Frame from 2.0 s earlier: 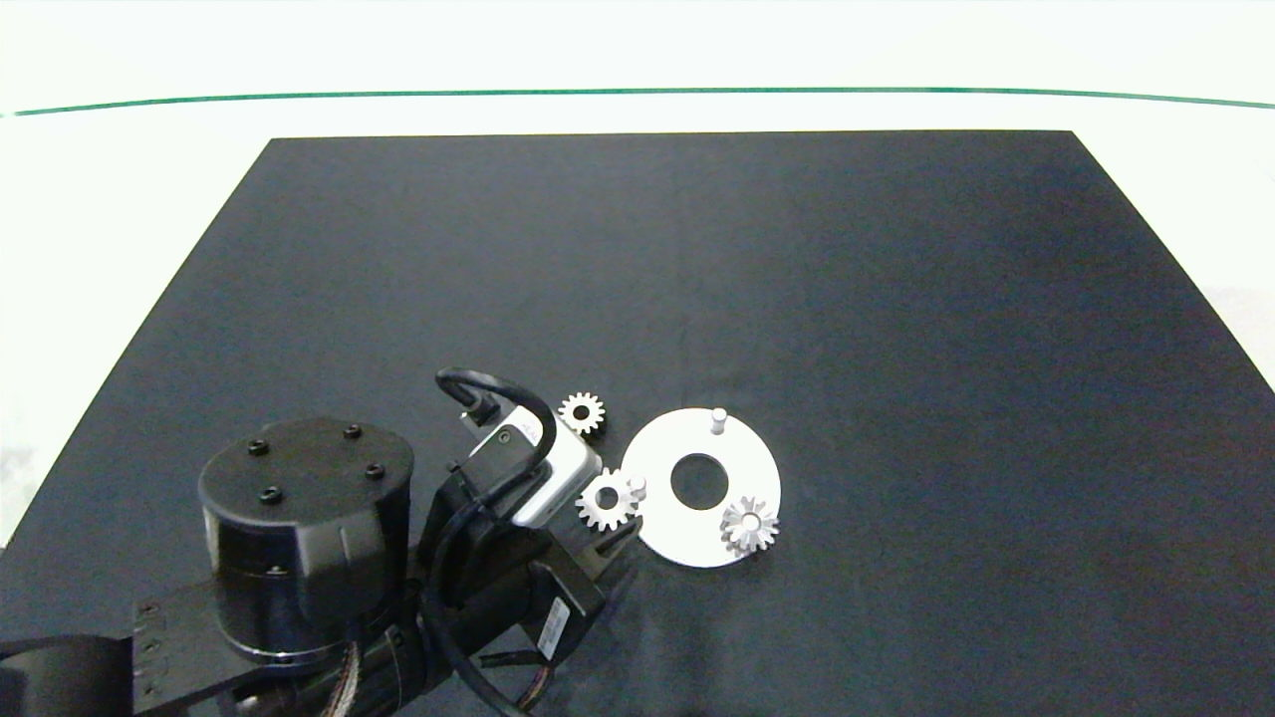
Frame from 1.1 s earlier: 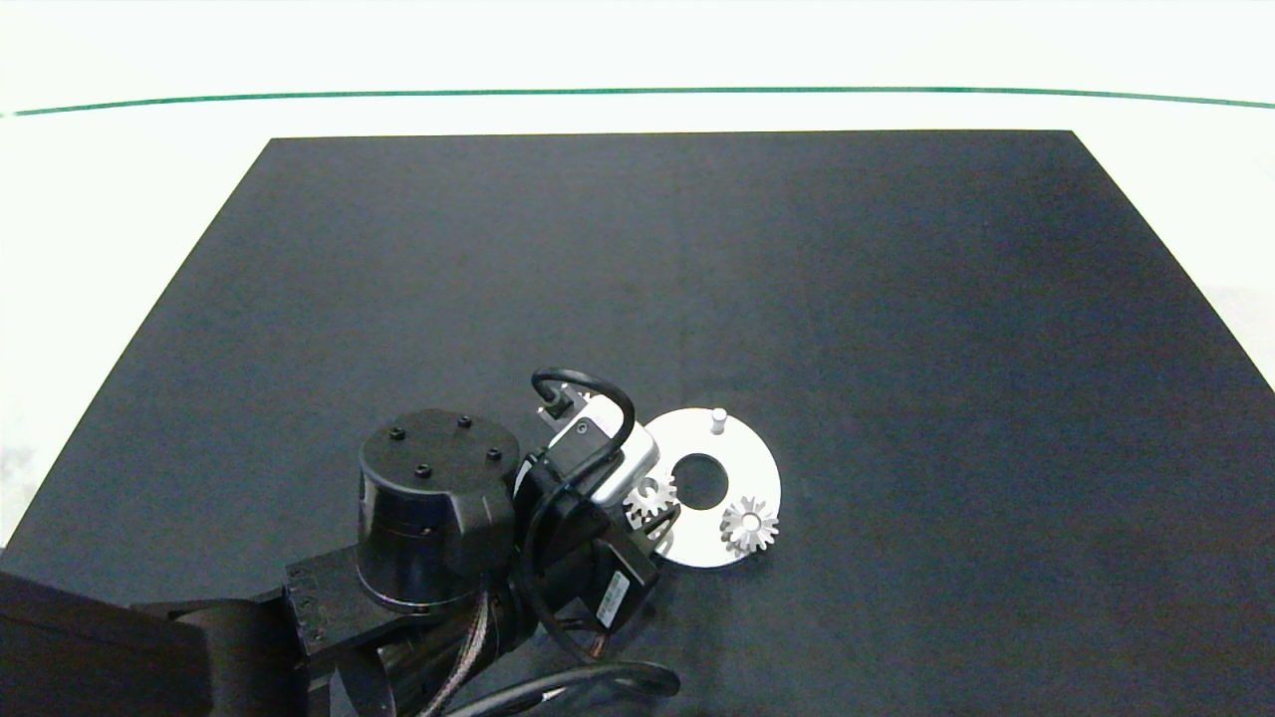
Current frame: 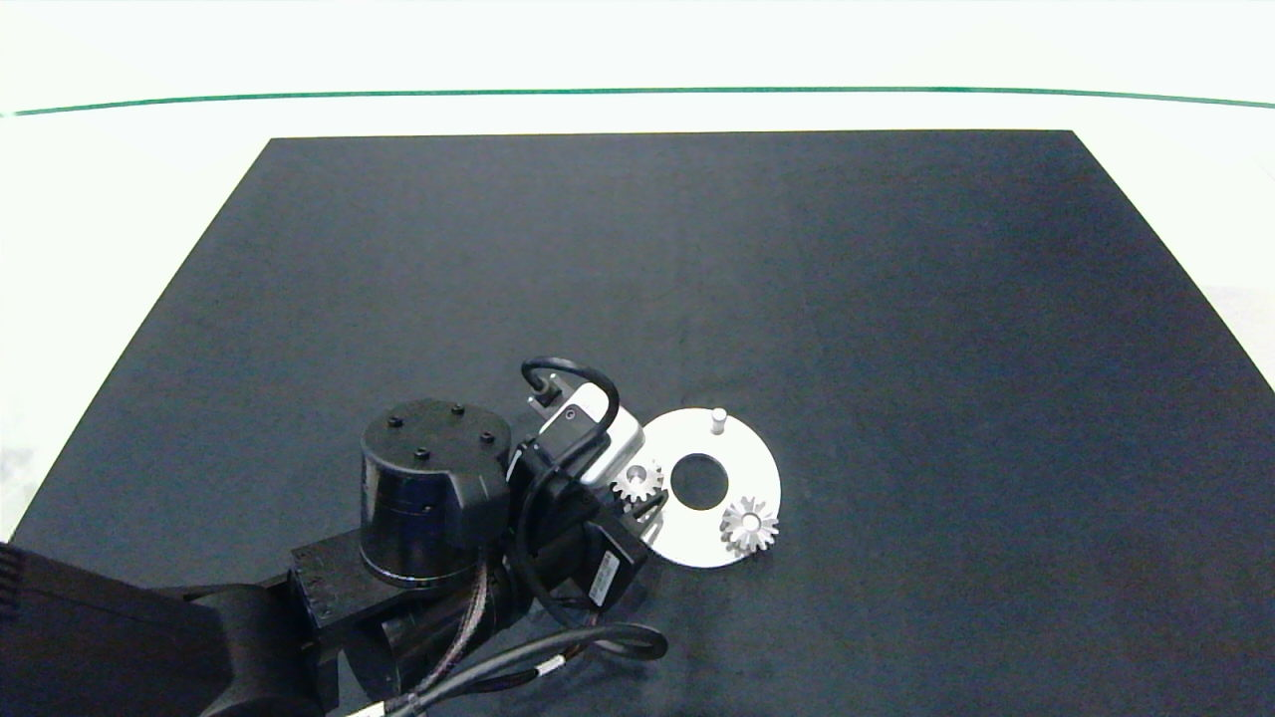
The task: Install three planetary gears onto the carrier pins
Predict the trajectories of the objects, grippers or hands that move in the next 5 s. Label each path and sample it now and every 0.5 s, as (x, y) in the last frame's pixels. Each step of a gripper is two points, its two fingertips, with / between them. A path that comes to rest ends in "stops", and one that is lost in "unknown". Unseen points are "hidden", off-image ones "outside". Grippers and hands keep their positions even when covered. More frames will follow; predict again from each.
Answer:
robot's left gripper: (638, 475)/(638, 475) (644, 473)/(644, 473) (641, 468)/(641, 468) (632, 465)/(632, 465) (634, 469)/(634, 469) (595, 431)/(683, 510) (596, 430)/(683, 509) (580, 372)/(669, 449) (551, 347)/(633, 421) (553, 355)/(626, 431) (545, 363)/(610, 441)

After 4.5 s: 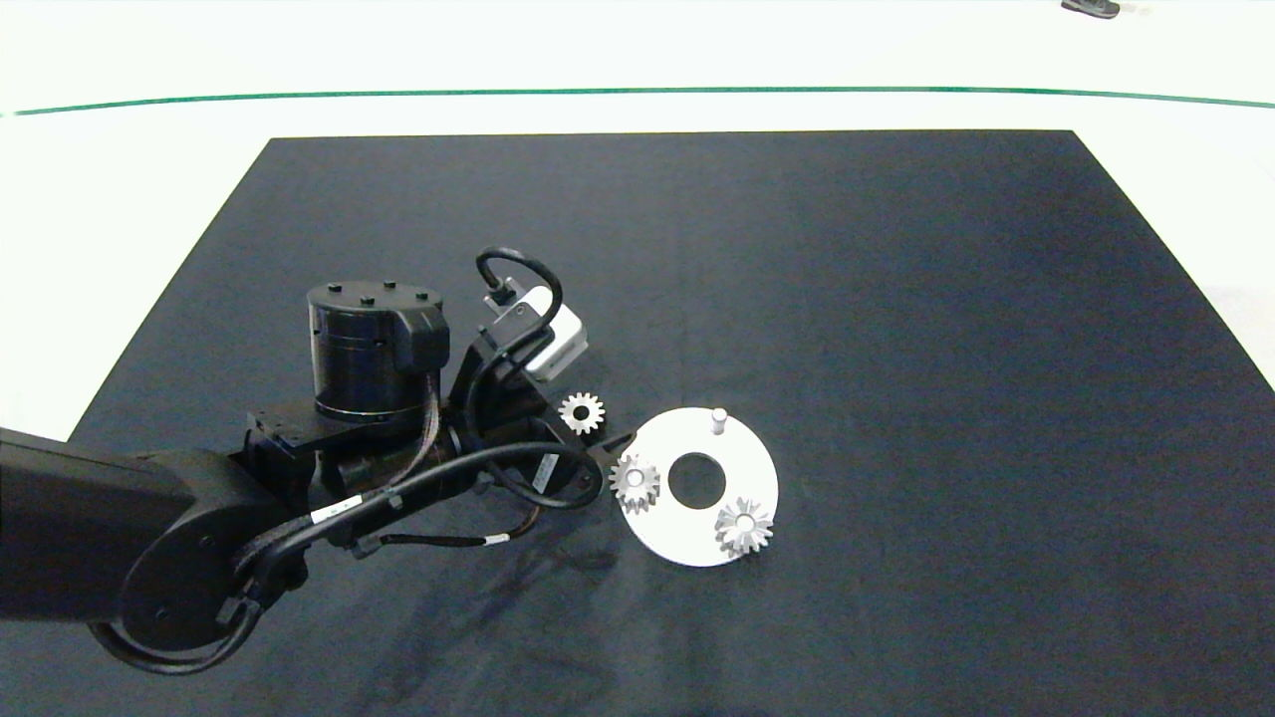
small silver gear: (582, 416) (582, 416) (582, 416) (582, 416) (581, 415) (580, 414) (581, 413) (584, 411) (584, 412) (585, 407) (594, 392)
robot's left gripper: (553, 356)/(626, 432) (545, 363)/(610, 440) (535, 363)/(598, 439) (534, 376)/(586, 439) (540, 382)/(584, 434) (551, 394)/(584, 435) (563, 404)/(586, 434) (572, 407)/(586, 424) (574, 416)/(580, 423) (579, 414)/(579, 414) (583, 391)/(583, 391)

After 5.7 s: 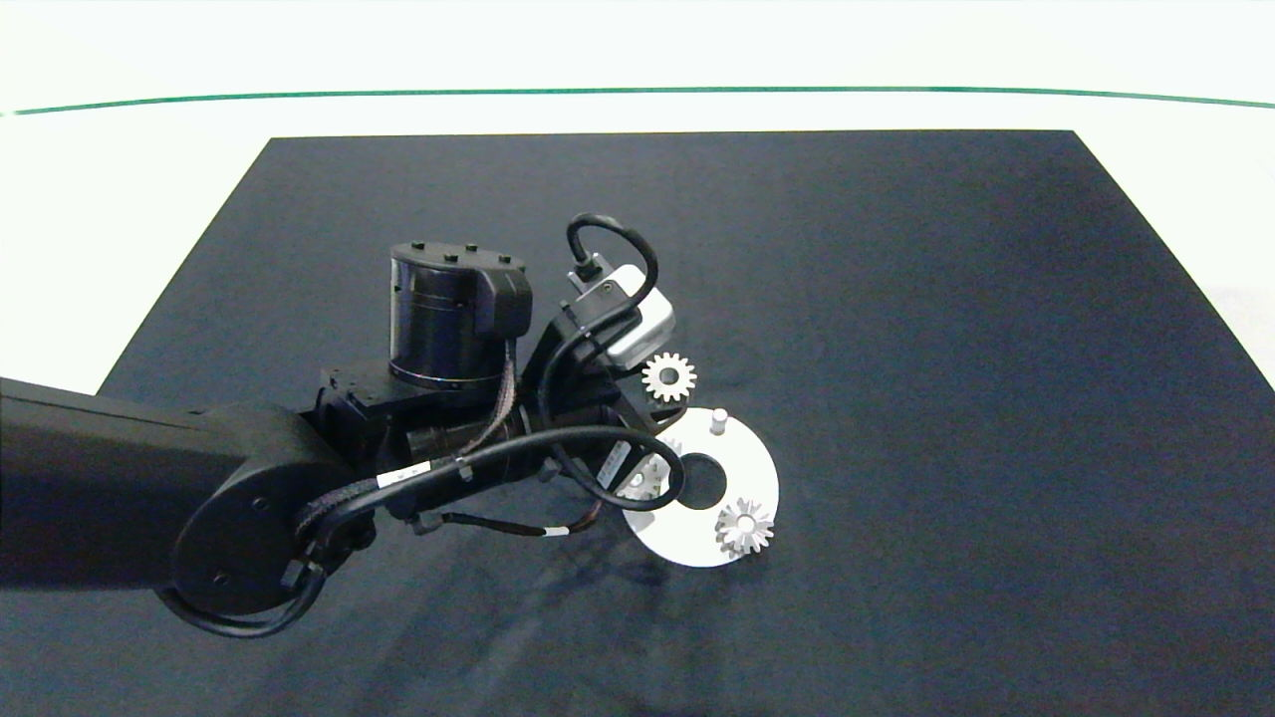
small silver gear: (669, 380) (713, 409) (731, 413) (728, 411) (725, 413) (721, 416) (725, 412) (725, 407) (723, 410) stops
robot's left gripper: (660, 387)/(660, 387) (705, 417)/(705, 417) (723, 416)/(723, 416) (719, 412)/(719, 412) (707, 417)/(707, 417) (711, 417)/(711, 417) (715, 415)/(715, 415) (715, 409)/(715, 409) (708, 417)/(708, 417) (711, 417)/(711, 417) (679, 379)/(747, 465)

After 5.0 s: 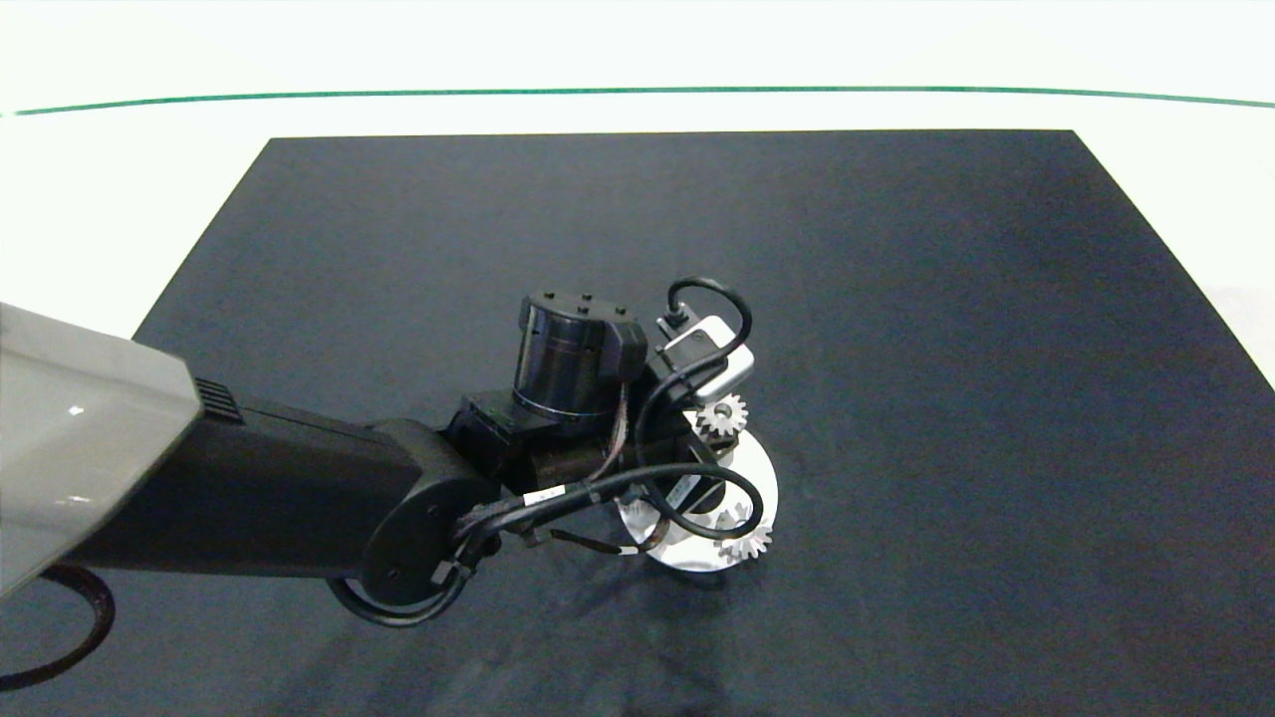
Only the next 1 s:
robot's left gripper: (679, 379)/(747, 465) (677, 379)/(744, 465) (562, 323)/(636, 403)

